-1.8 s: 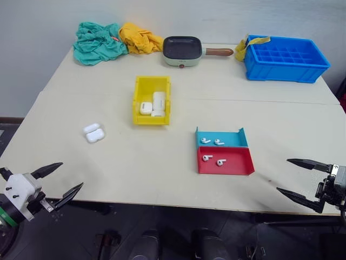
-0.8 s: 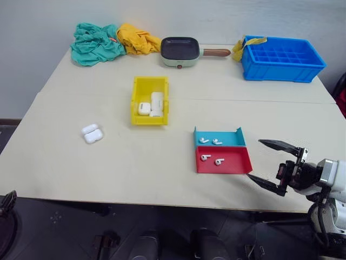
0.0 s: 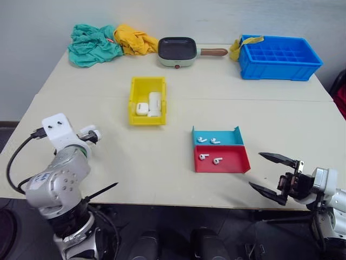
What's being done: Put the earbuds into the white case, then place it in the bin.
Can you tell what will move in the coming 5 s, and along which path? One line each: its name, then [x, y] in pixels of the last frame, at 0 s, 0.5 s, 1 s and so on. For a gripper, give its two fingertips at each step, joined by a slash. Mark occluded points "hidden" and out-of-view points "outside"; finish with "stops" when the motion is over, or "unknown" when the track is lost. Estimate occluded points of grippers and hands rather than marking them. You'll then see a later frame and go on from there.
white earbud charging case: [90, 135] [93, 134] [95, 133] [94, 125] [135, 131] [190, 149] [189, 154] [186, 152] [185, 150] stops
white earbud: [217, 160] [219, 161] [220, 161] [219, 161] [220, 161] [218, 161] [224, 162] stops
white earbud: [215, 141] [217, 142] [218, 142] [217, 142] [217, 142] [216, 141] [222, 143] [220, 143] [220, 142] hidden hidden
left gripper: [80, 142]/[100, 136] [82, 142]/[107, 134] [85, 140]/[107, 133] [86, 131]/[104, 126] [129, 129]/[144, 139] [188, 140]/[198, 166] [186, 145]/[197, 171] [183, 143]/[194, 167] [182, 142]/[193, 165] stops
right gripper: [258, 153]/[249, 182] [260, 154]/[249, 184] [260, 153]/[248, 184] [260, 154]/[248, 184] [277, 173]/[264, 201] [301, 193]/[286, 217] [251, 155]/[247, 178] [227, 155]/[226, 171] [221, 157]/[220, 168] stops

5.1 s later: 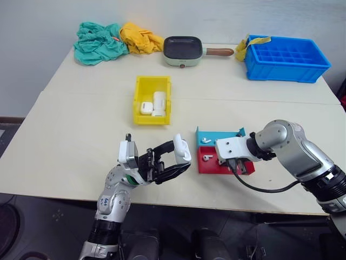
white earbud charging case: [182, 149] [181, 149] [188, 139] [192, 131] [192, 128] [186, 129] [162, 142] [162, 146] [165, 147] stops
white earbud: [222, 161] [224, 162] [234, 107] [208, 111] [199, 116] [191, 122] [166, 136] [165, 140] [167, 141] stops
left gripper: [180, 141]/[191, 164] [178, 140]/[190, 165] [184, 129]/[197, 159] [186, 123]/[202, 152] [186, 121]/[202, 148] [181, 122]/[196, 149] [159, 135]/[171, 157] [159, 137]/[171, 160] [162, 139]/[174, 162] stops
right gripper: [221, 159]/[221, 165] [221, 160]/[222, 166] [233, 97]/[230, 108] [206, 101]/[203, 112] [200, 105]/[196, 117] [220, 114]/[213, 132] [292, 158]/[275, 177] [252, 141]/[244, 154] [222, 129]/[219, 139] [219, 133]/[218, 142] [217, 136]/[217, 145]

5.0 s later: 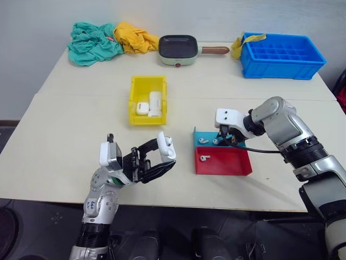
white earbud charging case: [167, 147] [165, 147] [165, 147] [173, 141] [183, 135] [189, 131] [189, 128] [189, 136] [196, 150] [163, 109] [151, 90]
white earbud: [169, 141] [168, 141] [168, 141] [175, 135] [186, 128] [192, 123] [192, 121] [190, 128] hidden hidden hidden
white earbud: [217, 142] [217, 142] [217, 142] [222, 120] [221, 110] [207, 122] [198, 132] [193, 138] hidden hidden hidden
left gripper: [163, 139]/[176, 161] [162, 139]/[175, 161] [162, 139]/[175, 161] [169, 132]/[183, 157] [179, 126]/[194, 152] [184, 122]/[200, 148] [184, 120]/[199, 144] [187, 127]/[196, 150] [196, 139]/[198, 163] [158, 103]/[170, 117] [143, 85]/[160, 96]
right gripper: [217, 136]/[217, 145] [215, 136]/[214, 145] [215, 138]/[215, 144] [220, 116]/[220, 123] [219, 104]/[218, 113] [205, 116]/[205, 125] [204, 126]/[203, 140] [225, 136]/[225, 153] [208, 146]/[206, 152] [259, 135]/[248, 146] [276, 130]/[251, 150]

